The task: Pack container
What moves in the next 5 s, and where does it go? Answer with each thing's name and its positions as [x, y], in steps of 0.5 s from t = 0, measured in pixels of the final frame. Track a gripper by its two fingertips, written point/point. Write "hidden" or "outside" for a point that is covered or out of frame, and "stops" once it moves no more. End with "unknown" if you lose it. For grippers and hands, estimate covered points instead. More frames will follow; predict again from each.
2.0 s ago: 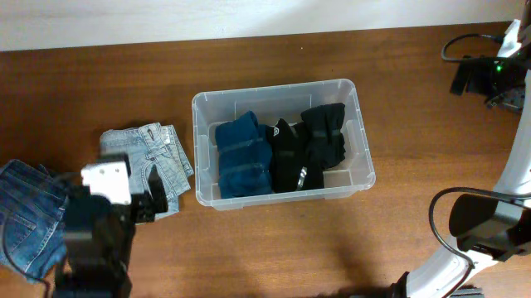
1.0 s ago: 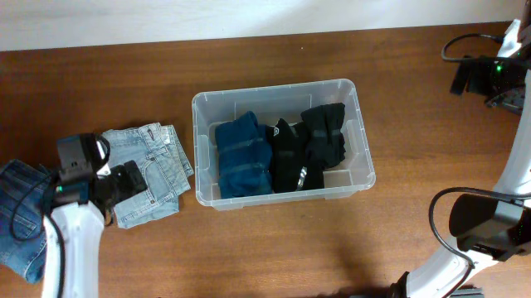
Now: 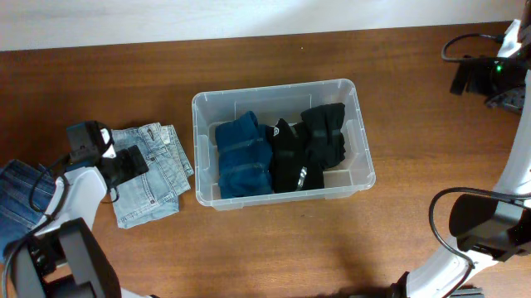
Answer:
folded light blue jeans: [146, 172] [146, 172] [146, 172] [146, 172] [146, 172] [146, 171] [149, 171] [152, 171] [160, 172] [147, 152] [135, 118]
robot's left gripper: [102, 178]/[139, 162] [101, 176]/[135, 160] [103, 174]/[126, 164] [94, 185]/[132, 168] [100, 187]/[136, 170] [110, 179]/[137, 169] [127, 172]/[128, 172] [122, 176]/[142, 168] [139, 169]/[142, 168] [132, 144]/[136, 142] [112, 117]/[117, 114]

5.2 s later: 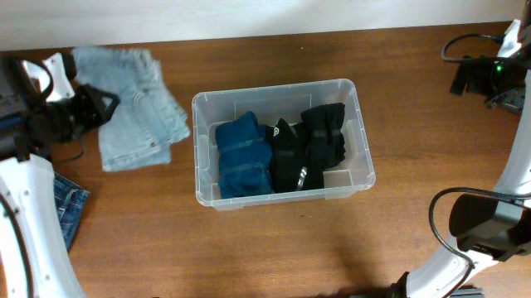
folded light blue jeans: [132, 107] [240, 76] [319, 85] [339, 102] [340, 121] [331, 136] [324, 142] [321, 143] stops
robot's left gripper: [113, 99]/[119, 96] [226, 68]/[232, 67] [301, 77]/[307, 74] [319, 90]/[326, 86] [319, 115]/[325, 111] [308, 135]/[314, 132] [294, 140]/[309, 134] [285, 131]/[320, 124] [294, 111]/[330, 116] [314, 104]/[314, 104] [325, 116]/[325, 116]

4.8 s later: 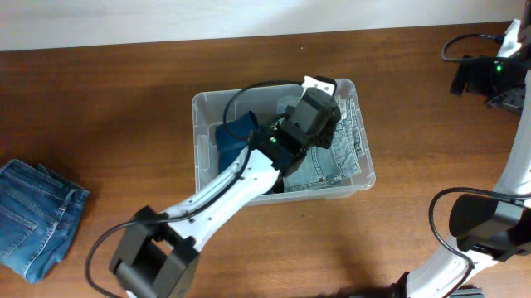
robot's left gripper: [324, 112]/[324, 112] [322, 126]/[322, 126] [336, 106]/[336, 106] [345, 145]/[345, 145] [344, 162]/[344, 162] [356, 129]/[356, 129] [337, 96]/[337, 96] [320, 111]/[320, 111] [307, 114]/[307, 114] [294, 151]/[294, 151] [263, 89]/[263, 89]

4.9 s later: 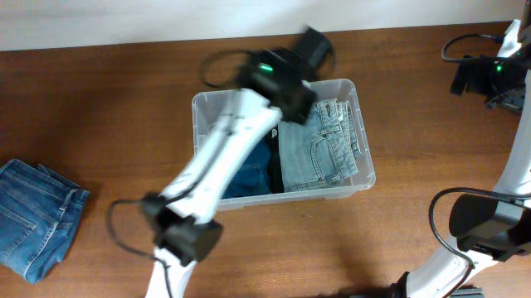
folded dark blue jeans: [34, 218] [34, 218] [34, 218] [34, 218] [34, 218] [34, 218] [34, 216] [45, 197] [56, 178] [61, 171] [61, 171]
robot's left gripper: [291, 106]/[291, 106] [89, 85]/[135, 72] outside/[26, 126] outside/[19, 207] outside/[18, 224] [9, 245]/[9, 245] [21, 231]/[21, 231] [65, 182]/[65, 182] [68, 187]/[68, 187] [71, 174]/[71, 174] [82, 170]/[82, 170]

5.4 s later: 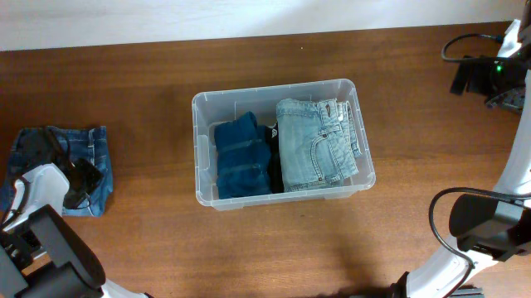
folded dark blue jeans: [61, 171] [63, 177] [65, 181] [65, 181] [65, 181] [65, 181] [64, 180] [64, 180] [64, 179] [62, 178] [57, 172]
robot's left gripper: [89, 188]/[89, 188] [83, 207]/[83, 207] [37, 190]/[43, 182] [31, 232]/[54, 194] [34, 228]/[54, 190] [44, 230]/[61, 193] [51, 222]/[63, 192] [54, 212]/[60, 197] [51, 222]/[61, 195] [57, 203]/[58, 201] [42, 189]/[44, 185]

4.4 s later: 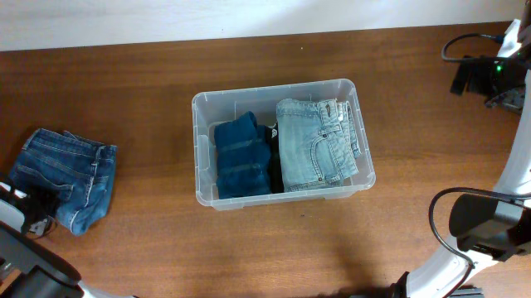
folded dark blue jeans: [63, 179] [58, 173] [68, 128] [155, 76] [247, 84] [269, 113] [265, 128] [264, 138] [260, 145] [250, 151] [250, 151]
robot's left gripper: [57, 203]/[57, 201] [50, 199]/[52, 194] [51, 138]/[55, 133] [129, 60]/[135, 57] [243, 81]/[249, 80] [251, 109]/[257, 107] [249, 123]/[254, 121] [245, 132]/[250, 130] [240, 140]/[245, 138] [202, 140]/[239, 134] [219, 144]/[219, 144]

